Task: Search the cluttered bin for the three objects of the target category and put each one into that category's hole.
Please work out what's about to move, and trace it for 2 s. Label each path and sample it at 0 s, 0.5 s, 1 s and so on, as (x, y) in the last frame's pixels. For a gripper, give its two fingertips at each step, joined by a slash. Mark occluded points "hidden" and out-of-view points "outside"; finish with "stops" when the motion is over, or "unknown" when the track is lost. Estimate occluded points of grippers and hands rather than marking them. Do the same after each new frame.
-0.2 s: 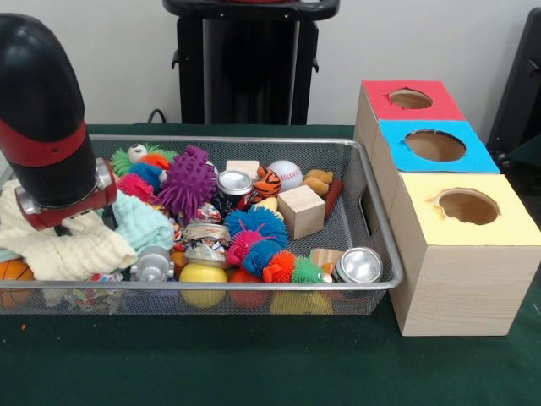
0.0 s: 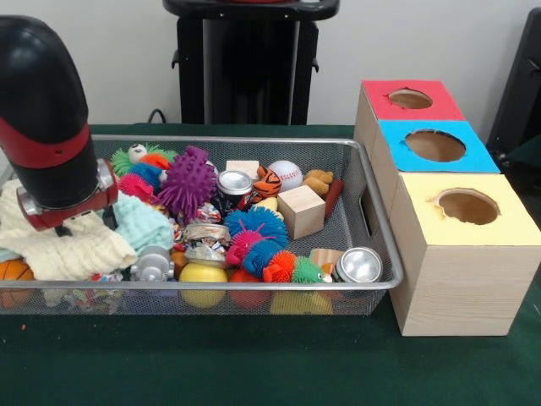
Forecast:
cream knitted cloth: (59, 236) (63, 238) (70, 232) (97, 203) (120, 180)
light blue knitted cloth: (96, 228) (96, 232) (97, 226) (109, 210) (120, 200)
gripper: (104, 237)/(74, 250) (89, 248)/(89, 248) (90, 248)/(90, 248) (99, 178)/(99, 179) (137, 146)/(137, 146)

